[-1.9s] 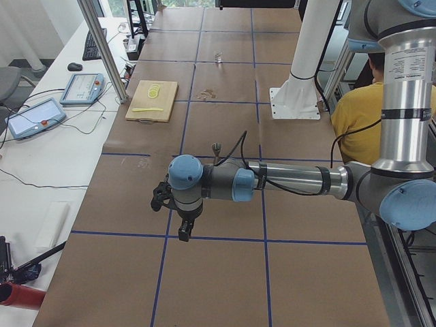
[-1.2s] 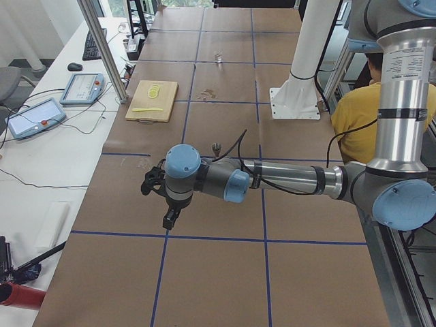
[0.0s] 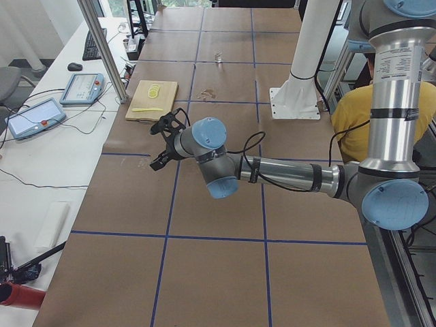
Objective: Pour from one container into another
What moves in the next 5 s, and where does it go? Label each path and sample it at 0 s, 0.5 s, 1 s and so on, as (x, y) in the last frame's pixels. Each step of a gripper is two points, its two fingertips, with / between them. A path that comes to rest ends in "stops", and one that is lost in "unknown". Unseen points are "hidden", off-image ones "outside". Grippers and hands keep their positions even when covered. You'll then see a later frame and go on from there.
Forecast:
robot's left gripper: (154, 163)/(171, 148) (173, 137)/(185, 121) (189, 135)/(194, 118) (199, 144)/(201, 129) (206, 150)/(208, 136) (208, 152)/(211, 138) (211, 157)/(213, 142) (214, 159)/(216, 145) (214, 161)/(216, 148) (213, 160)/(215, 150) (213, 159)/(214, 151)

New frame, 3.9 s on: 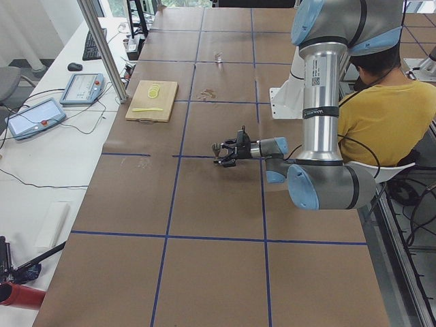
steel jigger: (217, 154) (216, 154) (216, 153) (216, 151) (219, 143) (221, 134) (218, 119) (215, 107) hidden hidden hidden
robot's left gripper: (214, 161)/(216, 148) (213, 160)/(215, 150) (213, 160)/(215, 151) (213, 156)/(213, 153) (213, 151)/(213, 147) (216, 138)/(218, 135) (216, 121)/(219, 120) (210, 99)/(214, 98) (207, 80)/(210, 79) (207, 72)/(211, 72) (207, 71)/(211, 71)
robot's right gripper: (214, 10)/(211, 4) (214, 10)/(211, 4) (214, 10)/(211, 4) (214, 10)/(211, 4) (213, 10)/(211, 4) (212, 9)/(210, 3) (211, 9)/(209, 3) (210, 8)/(208, 2) (206, 7)/(204, 2) (206, 18)/(206, 13) (215, 29)/(216, 24)

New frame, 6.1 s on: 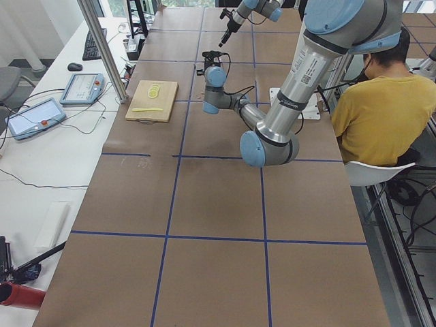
robot's right gripper: (219, 48)/(222, 42) (219, 53)/(221, 46) (220, 55)/(221, 47) (220, 58)/(221, 51) (219, 61)/(220, 53) (218, 62)/(219, 55) (216, 61)/(217, 53) (214, 62)/(215, 55) (213, 61)/(214, 57) (212, 59)/(212, 54) (209, 52)/(209, 48)

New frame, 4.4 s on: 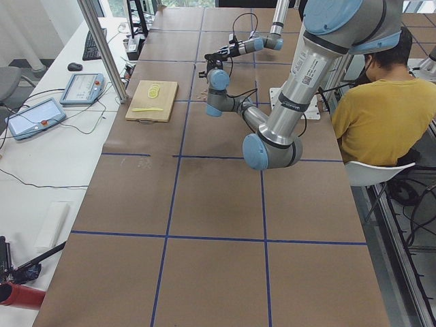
small clear glass cup: hidden hidden hidden (211, 49) (208, 46) (206, 43) (205, 42) (205, 42) (206, 44) (207, 46) (209, 49)
robot's right gripper: (212, 59)/(213, 55) (210, 53)/(210, 49) (207, 53)/(207, 49) (206, 52)/(206, 47) (205, 48)/(204, 43) (202, 49)/(201, 42) (201, 48)/(199, 41) (202, 50)/(200, 42) (202, 52)/(199, 44) (203, 55)/(200, 47) (205, 56)/(202, 48)

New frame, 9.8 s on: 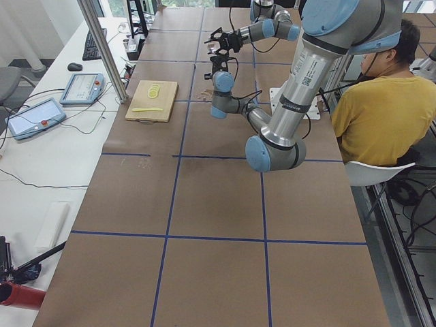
small clear glass cup: (212, 48) (211, 45) (211, 43) (209, 40) (207, 38) (208, 39) (211, 44) (213, 49) hidden hidden hidden
robot's right gripper: (207, 53)/(203, 44) (206, 53)/(203, 43) (206, 50)/(203, 40) (207, 45)/(204, 36) (204, 43)/(201, 36) (205, 45)/(204, 40) (208, 50)/(207, 46) (211, 54)/(210, 49) (213, 58)/(213, 54) stops

